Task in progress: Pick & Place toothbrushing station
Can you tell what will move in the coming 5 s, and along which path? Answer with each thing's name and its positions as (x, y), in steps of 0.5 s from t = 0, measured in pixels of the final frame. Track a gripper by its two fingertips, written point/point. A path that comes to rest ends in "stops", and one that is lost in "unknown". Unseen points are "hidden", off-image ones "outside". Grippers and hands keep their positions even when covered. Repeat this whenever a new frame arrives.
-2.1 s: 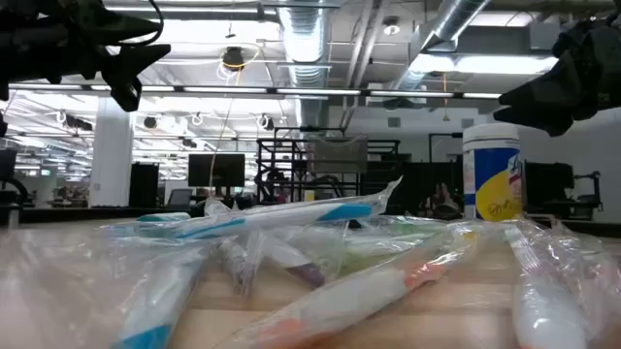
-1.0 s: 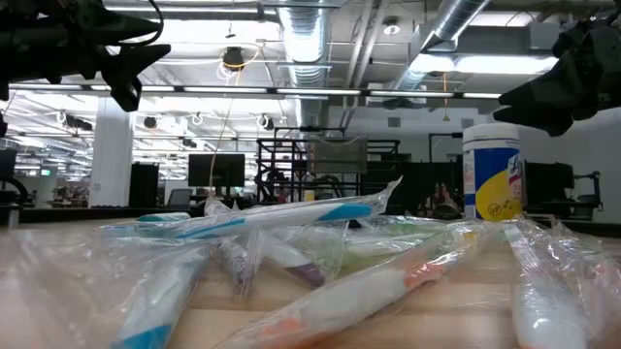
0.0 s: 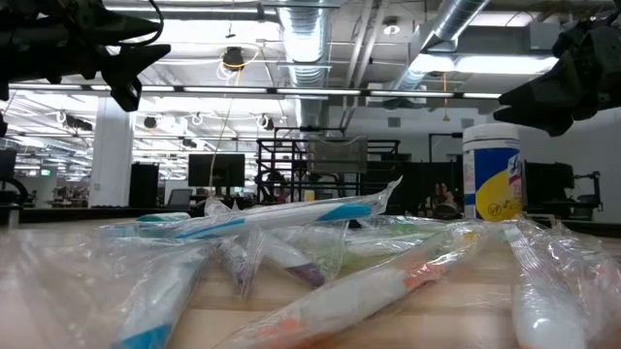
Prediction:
robot's left gripper: (172, 50)/(163, 31) (172, 50)/(163, 31) (172, 50)/(163, 31) (172, 50)/(163, 31) (172, 50)/(163, 31) (172, 50)/(163, 31) (172, 50)/(163, 31) (173, 48)/(165, 30) (178, 51)/(175, 34) outside outside
robot's right gripper: (496, 103)/(491, 117) (496, 103)/(491, 117) (496, 103)/(491, 118) (495, 114)/(489, 110) (496, 119)/(489, 105) (509, 71)/(492, 88) (506, 29)/(491, 58) outside/(497, 25) outside/(499, 20) outside/(506, 17) outside/(501, 7)

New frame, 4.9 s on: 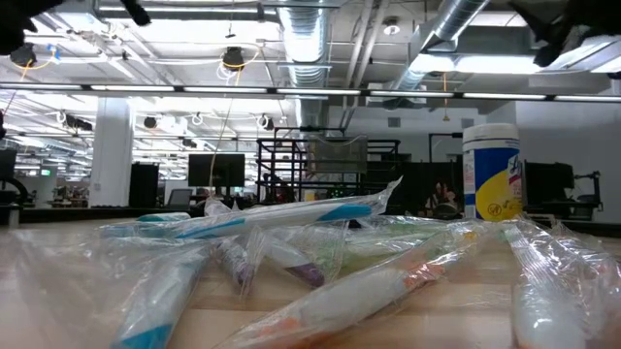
robot's left gripper: outside outside outside (282, 38)/(283, 24) (270, 62)/(271, 51) (259, 97)/(263, 89) (258, 99)/(262, 92) (256, 103)/(260, 94) (251, 113)/(254, 105) stops
robot's right gripper: outside/(509, 1) outside/(481, 14) outside outside/(368, 2) (349, 19)/(355, 39) (402, 111)/(420, 118) (398, 147)/(422, 152) (376, 169)/(404, 178) (375, 191)/(403, 199) (368, 202)/(396, 209) (374, 214)/(398, 221)

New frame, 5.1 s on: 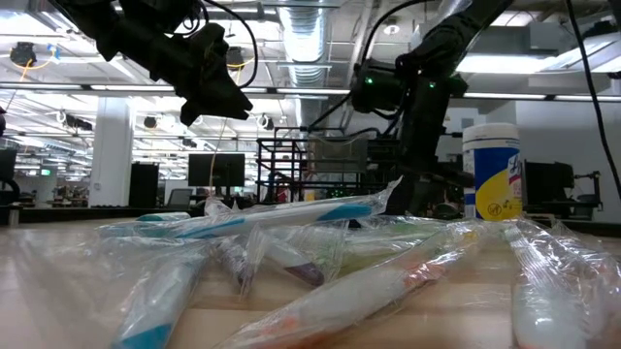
robot's left gripper: (248, 117)/(252, 109) (247, 119)/(250, 111) (241, 126)/(245, 119) (241, 127)/(245, 119) (240, 127)/(245, 120) (242, 131)/(243, 123) (206, 208)/(214, 200) (172, 204)/(192, 195) (153, 207)/(178, 196) (169, 232)/(194, 222) (171, 235)/(195, 225)
robot's right gripper: (378, 218)/(402, 225) (379, 223)/(402, 230) (376, 222)/(395, 228) (379, 221)/(386, 223) (380, 223)/(383, 224) (358, 169)/(373, 180) (383, 157)/(394, 168) (397, 156)/(405, 166) (399, 155)/(403, 165) (399, 148)/(403, 159) (394, 141)/(399, 151)

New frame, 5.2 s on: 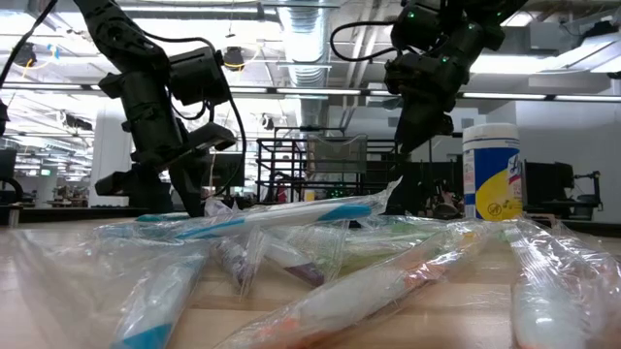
small teal mouthwash bottle: (163, 219) (173, 218) (216, 181) (263, 113) (303, 58) (324, 90) (330, 131) hidden hidden hidden hidden
robot's left gripper: (173, 235)/(191, 228) (182, 239)/(193, 234) (236, 179)/(243, 173) (273, 94)/(277, 86) (305, 43)/(307, 35) (329, 67)/(332, 59) (335, 109)/(338, 103) (337, 119)/(340, 113) (335, 123)/(341, 112) (336, 76)/(341, 63) (292, 36)/(294, 22)
robot's right gripper: (393, 143)/(399, 152) (387, 140)/(393, 150) (386, 129)/(393, 138) (390, 120)/(396, 130) (382, 107)/(389, 118) (379, 95)/(384, 106) (378, 91)/(382, 103) (378, 90)/(381, 101) (377, 87)/(380, 98) (366, 75)/(369, 87) (378, 93)/(380, 104)

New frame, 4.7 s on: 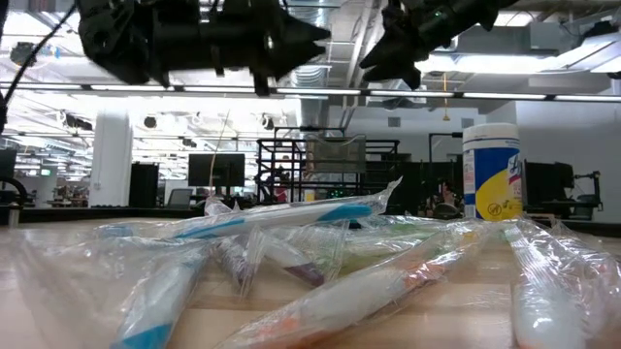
small teal mouthwash bottle: hidden hidden hidden hidden hidden hidden hidden (316, 81) (312, 72) (310, 63) (312, 60)
robot's left gripper: (325, 46)/(329, 32) (271, 74)/(274, 62) (277, 113)/(281, 100) (280, 117)/(284, 104) (280, 118)/(284, 105) (280, 120)/(284, 108) (282, 104)/(288, 92) (283, 84)/(287, 71) (283, 67)/(287, 53) (284, 60)/(287, 46) (312, 62)/(315, 49)
robot's right gripper: (360, 67)/(362, 78) (389, 124)/(392, 133) (401, 176)/(405, 185) (402, 220)/(402, 228) (395, 225)/(394, 228) (384, 207)/(385, 209) (347, 131)/(348, 134) (323, 88)/(324, 91) (319, 78)/(320, 82) (316, 71)/(317, 74) (315, 64)/(316, 67)

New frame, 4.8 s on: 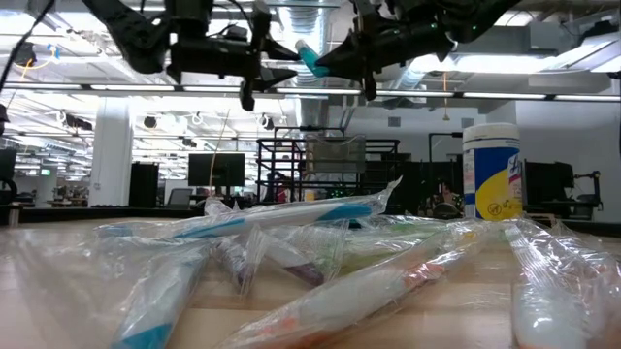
small teal mouthwash bottle: (312, 60) (312, 59) (314, 59) (310, 57) (301, 55) (291, 54) (290, 54) (290, 56) (292, 62) (297, 69) (303, 58)
robot's left gripper: (301, 68)/(305, 55) (297, 58)/(300, 45) (295, 64)/(297, 50) (297, 50)/(299, 34) (297, 50)/(298, 34) (294, 54)/(296, 38) (293, 54)/(295, 39) (294, 50)/(295, 43) (298, 57)/(299, 50) (306, 69)/(307, 62) (313, 47)/(313, 40)
robot's right gripper: (315, 65)/(315, 68) (319, 72)/(319, 75) (318, 65)/(318, 68) (311, 63)/(312, 65) (277, 49)/(278, 52) (293, 58)/(294, 60) (296, 59)/(296, 61) (296, 58)/(296, 61) (325, 36)/(328, 56) (327, 23)/(326, 40) (308, 12)/(307, 31)

